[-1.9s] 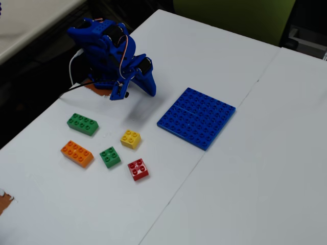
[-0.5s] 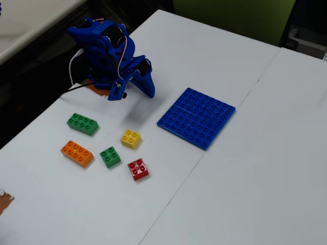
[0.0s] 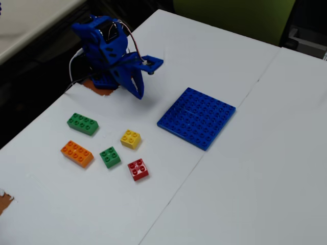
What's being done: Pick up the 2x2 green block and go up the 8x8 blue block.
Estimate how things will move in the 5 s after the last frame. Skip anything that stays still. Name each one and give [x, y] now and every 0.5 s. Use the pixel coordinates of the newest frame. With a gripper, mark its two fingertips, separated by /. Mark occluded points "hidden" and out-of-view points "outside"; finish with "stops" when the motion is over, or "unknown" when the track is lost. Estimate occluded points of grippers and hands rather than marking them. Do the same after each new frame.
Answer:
2x2 green block: [110, 157] [110, 157] [110, 157] [110, 157] [110, 157] [110, 157] [110, 157] [105, 111] [144, 57] [193, 38] [205, 60]
blue robot gripper: [140, 99]/[143, 97] [129, 81]/[132, 78] [113, 109]/[123, 103] [95, 148]/[122, 134] [92, 162]/[116, 148] [97, 162]/[117, 151] [102, 161]/[118, 154] [97, 115]/[110, 105] [136, 64]/[147, 51] [186, 46]/[195, 30] [198, 67]/[206, 53]

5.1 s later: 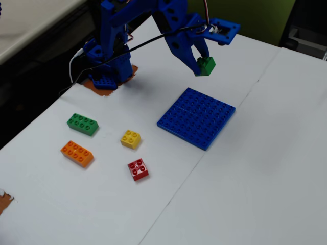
2x2 green block: [205, 66] [198, 81] [196, 86] stops
blue robot gripper: [199, 73]/[206, 60] [191, 87]/[200, 74] [189, 92]/[198, 80] stops

